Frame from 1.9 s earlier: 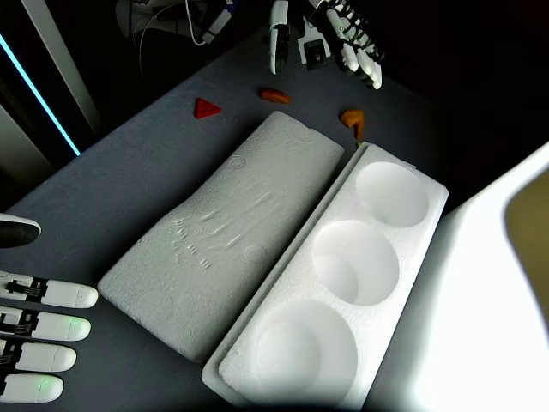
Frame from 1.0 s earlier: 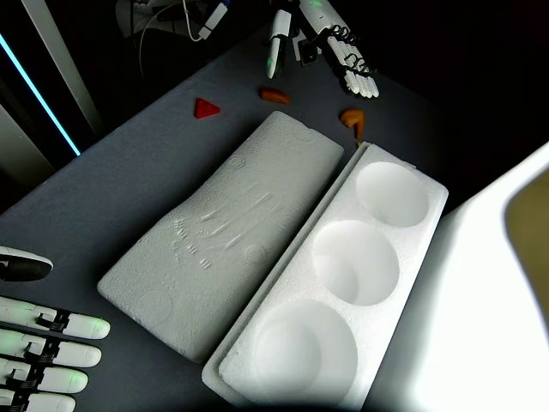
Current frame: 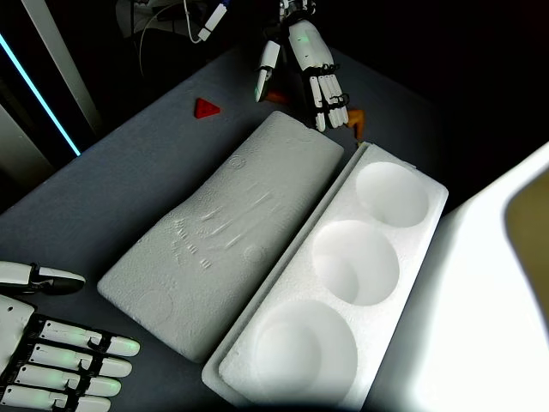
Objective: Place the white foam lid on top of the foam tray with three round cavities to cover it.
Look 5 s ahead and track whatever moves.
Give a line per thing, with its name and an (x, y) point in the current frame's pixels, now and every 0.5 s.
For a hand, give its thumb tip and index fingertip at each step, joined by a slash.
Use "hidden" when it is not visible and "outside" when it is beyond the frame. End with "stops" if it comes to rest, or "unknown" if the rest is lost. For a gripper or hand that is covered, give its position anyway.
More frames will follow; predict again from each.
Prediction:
white foam lid: (223, 238) (223, 238) (223, 238) (225, 236) (215, 221) (203, 214) (225, 228) (267, 245) (308, 261) (326, 272) (337, 274)
left robot hand: (84, 281)/(139, 348) (95, 279)/(150, 348) (106, 277)/(161, 348) (114, 274)/(164, 348) (94, 255)/(148, 336) (57, 240)/(116, 338) (64, 258)/(129, 379) (105, 290)/(170, 410) (157, 316)/(208, 410) (190, 326)/(228, 410) (204, 331)/(243, 410)
right robot hand: (258, 101)/(322, 130) (255, 107)/(320, 132) (253, 113)/(318, 134) (254, 112)/(321, 131) (249, 92)/(319, 108) (250, 65)/(329, 77) (276, 70)/(362, 69) (305, 86)/(399, 72) (328, 105)/(422, 85) (336, 115)/(429, 100) (342, 122)/(430, 109)

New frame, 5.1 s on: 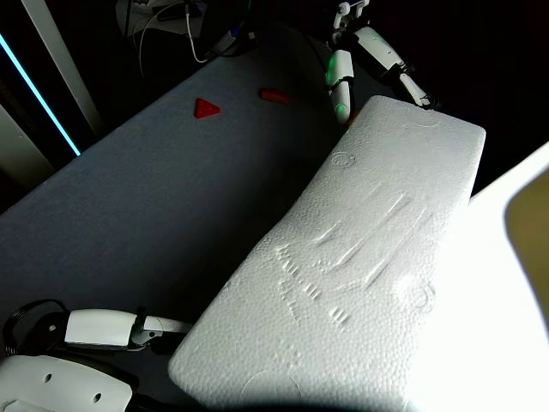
left robot hand: (206, 332)/(246, 410) (214, 324)/(255, 410) (216, 323)/(256, 410) (213, 331)/(256, 410) (213, 333)/(256, 410) (213, 333)/(256, 410) (214, 323)/(257, 410) (216, 325)/(256, 410) (216, 330)/(255, 410) (214, 333)/(255, 410) (214, 335)/(255, 410)
right robot hand: (343, 123)/(430, 110) (354, 129)/(433, 118) (353, 132)/(431, 120) (348, 134)/(427, 120) (347, 135)/(425, 120) (347, 134)/(425, 119) (347, 129)/(424, 115) (347, 128)/(425, 113) (347, 130)/(426, 114) (347, 134)/(426, 118) (348, 136)/(427, 121)

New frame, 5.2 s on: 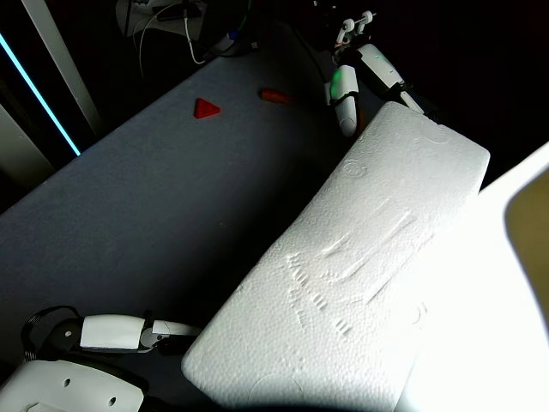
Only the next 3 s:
left robot hand: (214, 335)/(255, 410) (188, 346)/(228, 410) (163, 357)/(201, 410) (134, 362)/(173, 410) (93, 332)/(142, 398) (65, 266)/(126, 328) (59, 223)/(127, 273)
right robot hand: (349, 136)/(427, 121) (342, 136)/(416, 123) (335, 136)/(405, 124) (327, 133)/(393, 123) (309, 113)/(375, 113) (277, 93)/(346, 115) (248, 86)/(313, 118)

